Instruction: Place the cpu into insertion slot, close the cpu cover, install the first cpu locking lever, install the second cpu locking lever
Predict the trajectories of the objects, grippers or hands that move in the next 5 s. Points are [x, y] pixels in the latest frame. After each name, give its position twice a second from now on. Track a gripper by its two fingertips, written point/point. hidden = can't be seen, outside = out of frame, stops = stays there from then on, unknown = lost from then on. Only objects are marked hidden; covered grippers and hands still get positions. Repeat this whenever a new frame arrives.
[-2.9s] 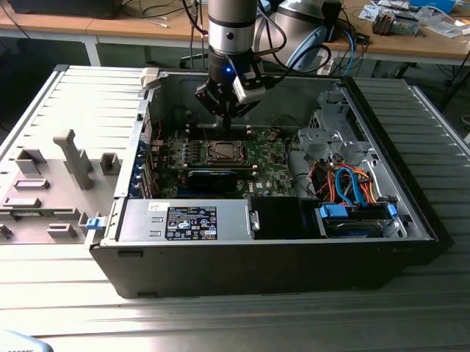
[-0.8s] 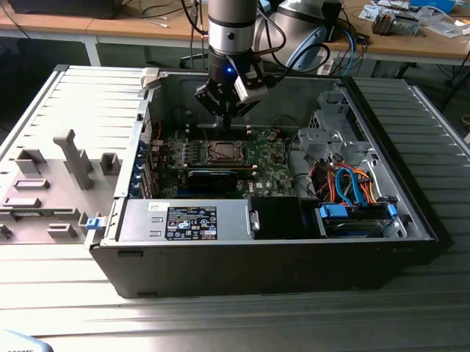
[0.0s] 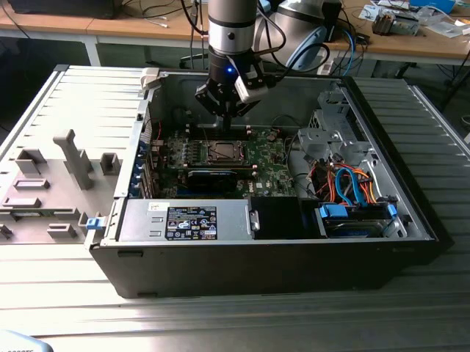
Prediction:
gripper: [227, 130]/[227, 130] [227, 130]/[227, 130] [227, 130]/[227, 130] [227, 130]/[227, 130] [227, 130]/[227, 130] [225, 130]/[225, 130] [223, 130]/[223, 130] [220, 130]/[219, 130] [217, 130]/[216, 130] [213, 130]/[213, 130] [211, 130]/[211, 130]

